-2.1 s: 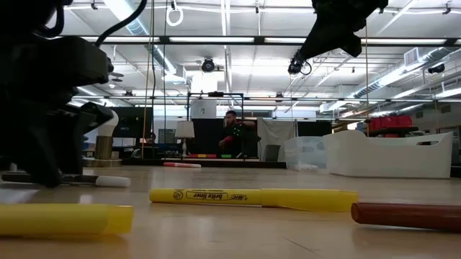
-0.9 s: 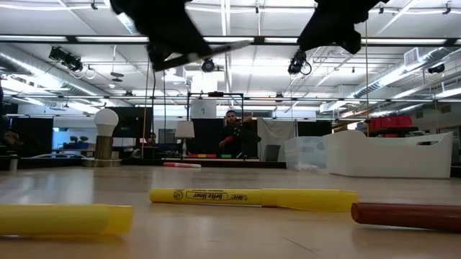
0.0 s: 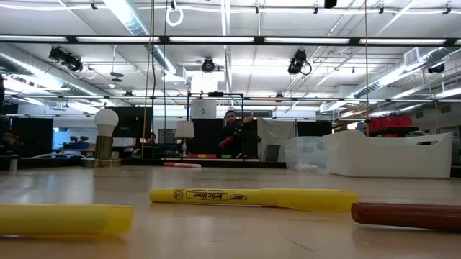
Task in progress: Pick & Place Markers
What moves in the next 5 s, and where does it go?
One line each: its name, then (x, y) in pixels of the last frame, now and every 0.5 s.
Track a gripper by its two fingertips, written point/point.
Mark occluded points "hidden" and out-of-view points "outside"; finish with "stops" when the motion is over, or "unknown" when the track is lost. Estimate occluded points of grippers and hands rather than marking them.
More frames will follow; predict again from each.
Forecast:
robot's left gripper: outside outside outside outside outside outside (203, 38)/(210, 28) (193, 57)/(200, 50) (183, 73)/(191, 68) (192, 125)/(195, 123) (198, 152)/(199, 152)
robot's right gripper: outside outside outside outside outside (321, 61)/(321, 61) (310, 130)/(311, 131) (307, 145)/(312, 147) (289, 109)/(296, 115) (278, 47)/(280, 53) (275, 46)/(277, 52)

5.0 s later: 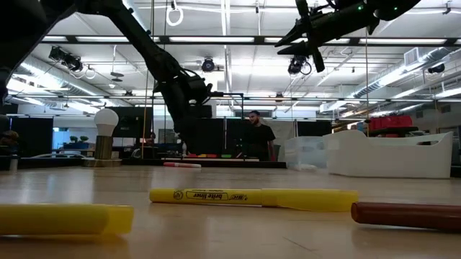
pink and white marker: (182, 165) (171, 165) (170, 165) (192, 122) (238, 33) (239, 26) (242, 25) (282, 45) (318, 88) hidden hidden
robot's left gripper: (198, 152)/(199, 152) (181, 166)/(180, 167) (180, 170)/(180, 170) (210, 118)/(211, 117) (244, 31)/(244, 29) (245, 15)/(245, 13) (245, 16)/(245, 13) (243, 24)/(240, 9) (244, 26)/(243, 15) (229, 37)/(230, 31) (229, 38)/(230, 31)
robot's right gripper: (275, 46)/(277, 52) (275, 46)/(277, 52) (275, 46)/(277, 52) (283, 68)/(286, 73) (251, 27)/(256, 43) (241, 13)/(247, 30) (234, 20)/(235, 25) (275, 37)/(276, 38) (312, 91)/(313, 92) (318, 138)/(320, 139) (317, 157)/(319, 158)

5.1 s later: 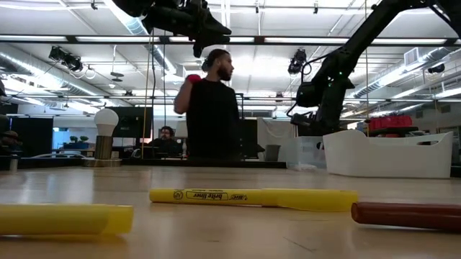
yellow highlighter: (254, 198) (254, 198) (254, 198) (254, 198) (254, 198) (254, 198) (254, 198) (248, 196) (257, 128) (295, 65) (340, 57)
robot's left gripper: (229, 38)/(230, 32) (229, 39)/(230, 32) (230, 18)/(230, 10) outside outside outside outside outside outside outside outside
robot's right gripper: (316, 157)/(319, 158) (308, 137)/(321, 142) (299, 69)/(307, 76) (348, 20)/(345, 40) outside (357, 77)/(315, 115) (264, 157)/(250, 163) (266, 224)/(258, 214) (249, 163)/(250, 164) (272, 39)/(272, 40) (339, 59)/(340, 59)

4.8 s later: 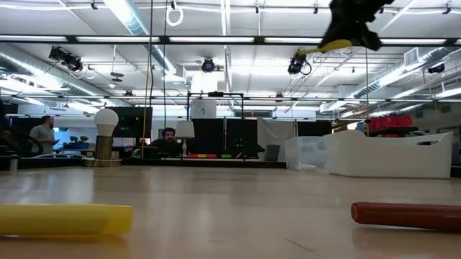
yellow highlighter: (325, 47) (362, 70) (372, 99) hidden hidden hidden hidden hidden hidden hidden hidden
yellow highlighter: (61, 219) (61, 219) (61, 219) (61, 219) (61, 219) (61, 219) (61, 219) (61, 219) (61, 219) (62, 218) (134, 129)
robot's left gripper: outside outside (208, 1)/(208, 0) (215, 18)/(215, 17) (215, 18)/(215, 17) (216, 12)/(216, 11) outside (119, 35)/(110, 25) (23, 135)/outside outside (46, 206)/(43, 205)
robot's right gripper: (318, 48)/(319, 48) (356, 72)/(357, 72) (367, 99)/(368, 99) (363, 137)/(364, 137) (356, 155)/(359, 155) (333, 115)/(346, 118) (318, 60)/(326, 68) (321, 71)/(328, 83) (323, 42)/(328, 63) (324, 41)/(328, 62) outside

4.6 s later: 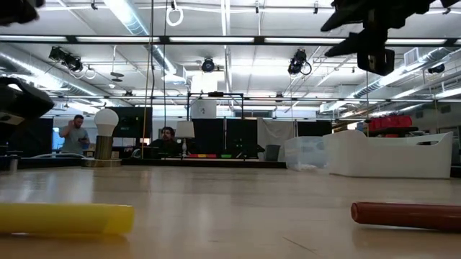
yellow highlighter: (62, 218) (152, 107) (205, 41) hidden hidden hidden (335, 33) (353, 104) hidden hidden hidden
robot's left gripper: outside (88, 164)/(87, 162) (230, 8)/(231, 5) outside outside outside outside stops
robot's right gripper: (323, 34)/(327, 57) outside outside/(313, 25) outside outside outside outside (343, 100)/(344, 100) (352, 142)/(354, 142) (351, 145)/(361, 145) (333, 82)/(340, 92)

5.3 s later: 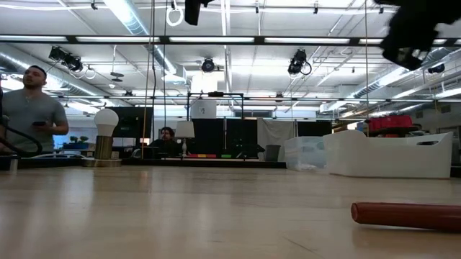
marker with brown cap: (412, 217) (412, 217) (412, 217) (421, 209) (345, 120) (289, 53) (313, 89) (324, 132) hidden hidden hidden
robot's left gripper: outside outside outside outside (201, 5)/outside (185, 37)/(186, 27) (180, 50)/(182, 43) (179, 51)/(181, 45) (179, 51)/(181, 45) (181, 45)/(182, 38) (182, 40)/(182, 32)
robot's right gripper: (382, 31)/(376, 49) outside/(435, 125) outside/(439, 250) outside (325, 95)/(325, 97) (275, 55)/(276, 56) (311, 87)/(312, 88) (316, 151)/(319, 151) (307, 154)/(313, 154) (302, 111)/(313, 112) (329, 28)/(330, 31)

